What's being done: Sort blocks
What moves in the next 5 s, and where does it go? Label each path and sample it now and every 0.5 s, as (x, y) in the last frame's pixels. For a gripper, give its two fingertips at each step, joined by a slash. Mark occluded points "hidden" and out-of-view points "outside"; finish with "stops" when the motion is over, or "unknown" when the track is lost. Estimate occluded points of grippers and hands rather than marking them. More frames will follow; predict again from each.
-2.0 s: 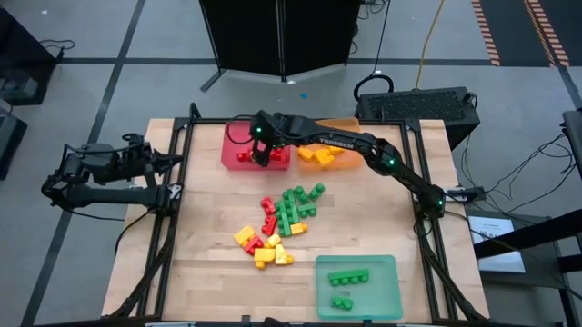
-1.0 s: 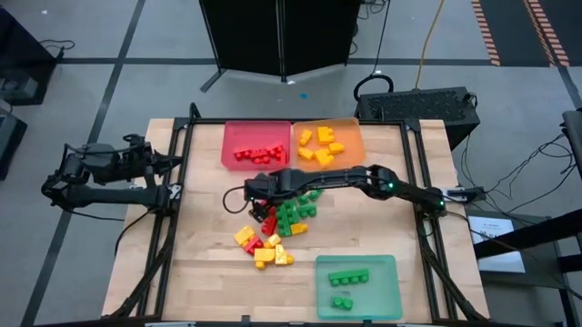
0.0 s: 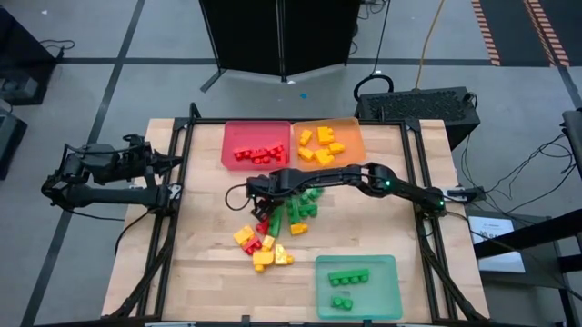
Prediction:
small red brick: (259, 201) (256, 168) (252, 186) (236, 200) (226, 205) stops
long green brick: (276, 220) (268, 189) (273, 197) (276, 201) (275, 201) (279, 202) (286, 205) hidden (331, 243) (349, 289) (354, 295)
long green brick: (293, 207) (293, 207) (293, 207) (294, 207) (294, 207) (294, 207) (297, 210) (302, 221) stops
small green brick: (303, 195) (303, 195) (303, 195) (303, 195) (303, 195) (303, 195) (307, 196) (317, 197) stops
small green brick: (308, 211) (308, 211) (310, 211) (310, 211) (310, 211) (310, 211) (312, 211) (320, 213) hidden (320, 213) (320, 213)
small yellow brick: (299, 229) (299, 229) (299, 229) (299, 229) (299, 229) (299, 229) (299, 231) (300, 244) stops
robot's right gripper: (266, 204)/(273, 197) (257, 177)/(264, 170) (262, 193)/(271, 182) (257, 196)/(269, 179) (282, 204)/(275, 183) (279, 209)/(267, 191) (276, 205)/(271, 198) (271, 196)/(271, 196) (304, 230)/(304, 229) (337, 280)/(337, 280) (343, 298)/(343, 289)

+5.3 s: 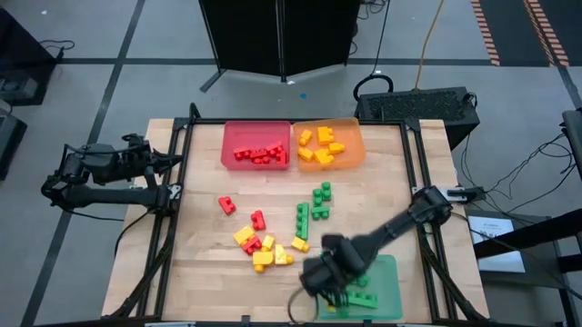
robot's right gripper: (329, 281)/(328, 268) (290, 252)/(291, 232) (292, 261)/(293, 240) (294, 253)/(298, 234) (291, 242)/(295, 231) (288, 226)/(288, 225) (304, 245)/(296, 229) (307, 250)/(298, 235) (303, 243)/(299, 237) (282, 222)/(280, 215) (298, 156)/(300, 150)

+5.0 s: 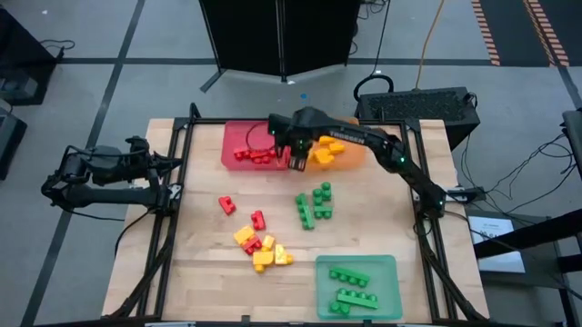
large yellow brick: (263, 260) (263, 260) (263, 260) (263, 261) (263, 261) hidden hidden hidden (320, 137) (317, 141) (316, 140)
robot's right gripper: (299, 154)/(301, 147) (300, 153)/(309, 137) (273, 224)/(271, 205) (259, 269)/(258, 248) (256, 273)/(258, 252) (263, 266)/(266, 251) (271, 221)/(275, 205) (303, 143)/(311, 130) (306, 139)/(317, 131) (305, 143)/(321, 131) (285, 186)/(291, 166)

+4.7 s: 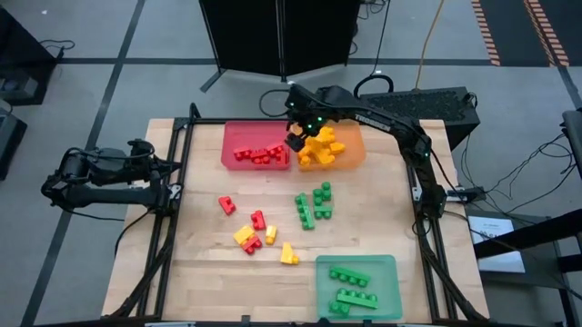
sloped yellow brick: (288, 255) (288, 255) hidden hidden (315, 238) (315, 237) (315, 237) (315, 238) (313, 237) hidden hidden
robot's right gripper: (294, 144)/(307, 130) (284, 224)/(285, 201) (293, 271)/(281, 251) (293, 266)/(284, 248) (288, 258)/(288, 258) (297, 242)/(298, 231) (304, 253)/(305, 232) (315, 247)/(315, 228) (314, 240)/(314, 231) (301, 205)/(301, 196) (318, 140)/(323, 134)

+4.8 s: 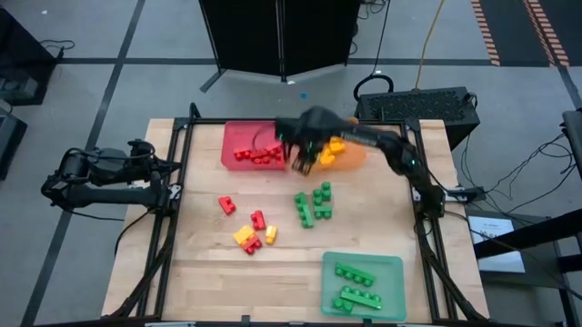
robot's right gripper: (310, 157)/(314, 150) (326, 132)/(332, 127) (340, 150)/(351, 142) (328, 154)/(341, 143) (330, 188)/(338, 172) (318, 186)/(334, 179) (314, 193)/(330, 188) (319, 188)/(332, 184) (323, 184)/(336, 180) (326, 200)/(339, 197) (329, 196)/(335, 194)

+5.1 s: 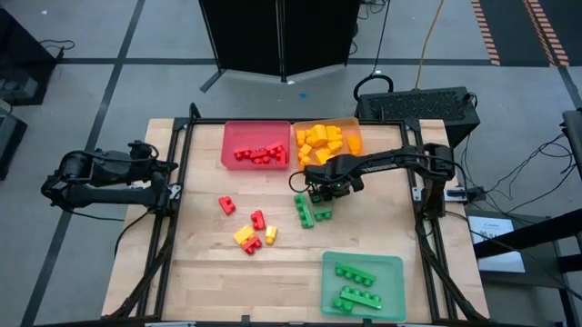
robot's right gripper: (329, 197)/(335, 195) (336, 229)/(342, 226) (377, 279)/(384, 277) (380, 296)/(396, 291) (329, 235)/(341, 225) (329, 212)/(331, 196) (325, 216)/(327, 202) (324, 223)/(326, 208) (321, 217)/(322, 211) (320, 228)/(322, 221) (366, 283)/(368, 275)

